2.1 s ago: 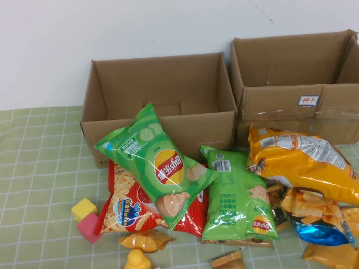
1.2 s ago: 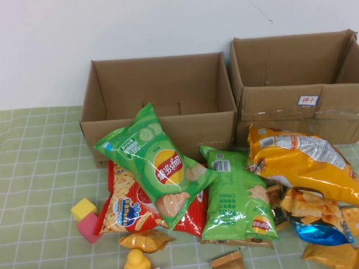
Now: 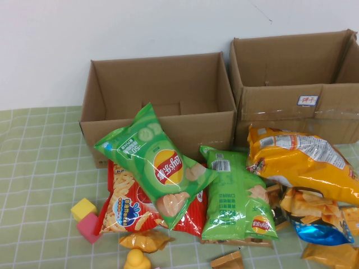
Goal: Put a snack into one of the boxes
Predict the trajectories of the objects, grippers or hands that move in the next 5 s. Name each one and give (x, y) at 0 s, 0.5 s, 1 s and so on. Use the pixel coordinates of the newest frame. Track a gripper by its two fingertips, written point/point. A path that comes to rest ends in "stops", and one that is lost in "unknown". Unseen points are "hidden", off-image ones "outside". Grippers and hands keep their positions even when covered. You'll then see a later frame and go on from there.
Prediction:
robot's left gripper: outside outside outside outside outside (42, 224)/(42, 224) (82, 179)/(82, 179) (102, 182)/(102, 182) (107, 182)/(107, 182) (107, 176)/(108, 176) (114, 167)/(134, 152)

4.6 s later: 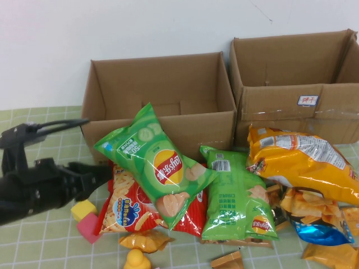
green Lay's chip bag: (157, 165) (162, 164) (166, 164) (175, 135) (177, 96) (138, 58) (125, 89) (125, 94) stops
robot's left gripper: (106, 172)/(112, 170) (116, 168)/(135, 151) (145, 155)/(161, 140) (168, 148)/(171, 144) (166, 80)/(169, 75) (105, 17)/(112, 10) (94, 22)/(118, 17) (82, 62)/(83, 62) (54, 80)/(54, 80) (50, 237)/(50, 237) (50, 257)/(51, 257)

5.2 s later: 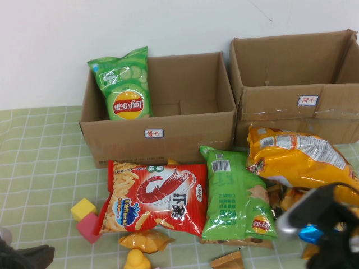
small brown snack packet: (228, 266) (228, 266) (228, 266) hidden hidden (232, 149) (275, 4) hidden hidden hidden hidden
robot's left gripper: (50, 253)/(50, 253) (50, 253)/(50, 253) (50, 251)/(50, 251) (50, 248)/(50, 248) (51, 249)/(51, 249) (51, 249)/(51, 249) (54, 251)/(54, 251) (54, 250)/(54, 250) (52, 253)/(52, 253) (52, 248)/(52, 248) (49, 263)/(49, 263)
robot's right gripper: outside outside/(264, 249) outside/(255, 260) outside outside (230, 183)/(249, 167) (268, 18)/(292, 13) (277, 44)/(303, 43) (286, 95)/(286, 95) (344, 150)/(344, 150) outside

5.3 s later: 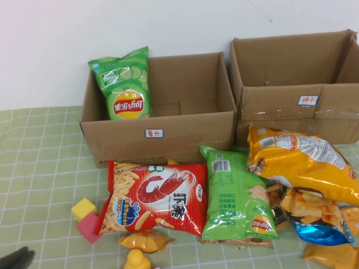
robot's left gripper: (28, 255)/(28, 255) (3, 264)/(3, 264) outside outside outside outside outside outside outside stops

